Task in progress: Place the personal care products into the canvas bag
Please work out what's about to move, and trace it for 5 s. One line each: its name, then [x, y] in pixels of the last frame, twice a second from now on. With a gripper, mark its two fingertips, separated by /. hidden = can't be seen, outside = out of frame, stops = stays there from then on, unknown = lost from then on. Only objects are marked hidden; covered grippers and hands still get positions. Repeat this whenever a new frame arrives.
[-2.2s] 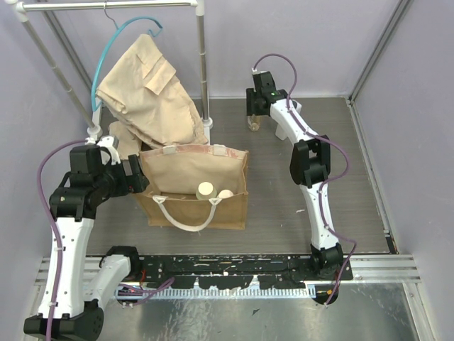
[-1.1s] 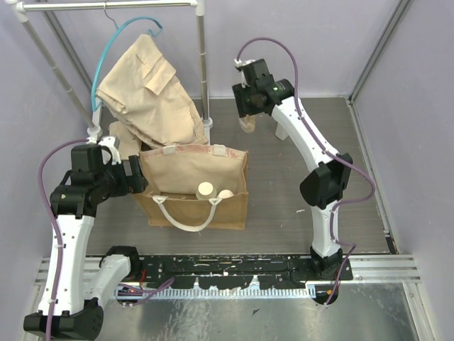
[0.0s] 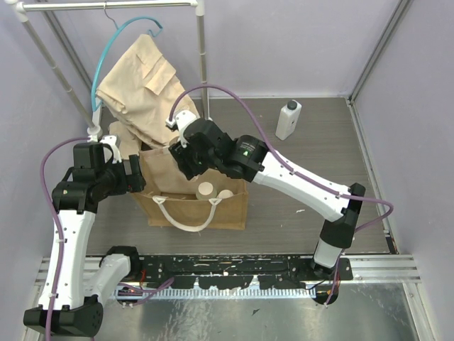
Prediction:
small clear amber bottle: [188, 163] [182, 179] hidden hidden hidden [196, 197] stops
robot's left gripper: [118, 185]/[144, 182] [118, 185]/[144, 182] [118, 185]/[144, 182] [118, 185]/[144, 182] [118, 185]/[144, 182] [118, 185]/[144, 181] [119, 185]/[145, 182] [122, 184]/[148, 182] [126, 182]/[151, 180] stops
robot's right gripper: [180, 167]/[193, 156] [177, 186]/[189, 175] [184, 198]/[195, 188] [194, 202]/[205, 193] [190, 204]/[208, 189] [184, 184]/[205, 168] [226, 124]/[252, 117] [255, 106]/[280, 109] [271, 110]/[294, 117] [273, 118]/[295, 126] [278, 118]/[299, 127]

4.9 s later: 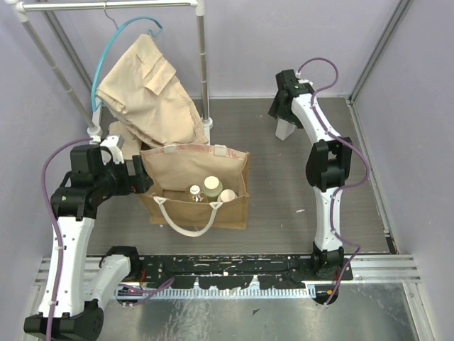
white bottle with dark cap: [288, 120] [288, 121] [277, 125] [249, 133] hidden hidden [179, 165] [165, 174] [174, 184] hidden [175, 191]
robot's left gripper: [127, 182]/[152, 181] [128, 182]/[153, 181] [128, 182]/[153, 180] [128, 182]/[153, 180] [126, 181]/[151, 179] [123, 182]/[148, 179] [119, 184]/[145, 181] [118, 184]/[144, 181] [117, 183]/[144, 180] [117, 183]/[144, 180] [114, 175]/[141, 172]
robot's right gripper: [278, 118]/[299, 127] [283, 120]/[294, 125] [280, 124]/[292, 127] [242, 131]/[256, 128] [214, 126]/[230, 120] [181, 154]/[197, 144] [173, 171]/[187, 161] [161, 177]/[174, 168] [172, 182]/[184, 175] [170, 193]/[181, 185] [165, 191]/[187, 175]

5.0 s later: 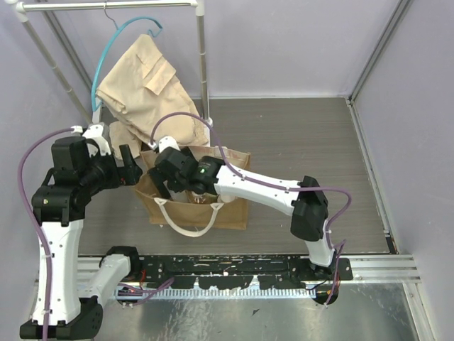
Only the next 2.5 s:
robot's left gripper: [114, 173]/[141, 170] [99, 150]/[129, 147] [104, 132]/[131, 129] [104, 139]/[130, 133] stops
robot's right gripper: [164, 189]/[187, 173] [195, 137]/[223, 125] [286, 120]/[314, 121] [299, 138]/[324, 144] stops

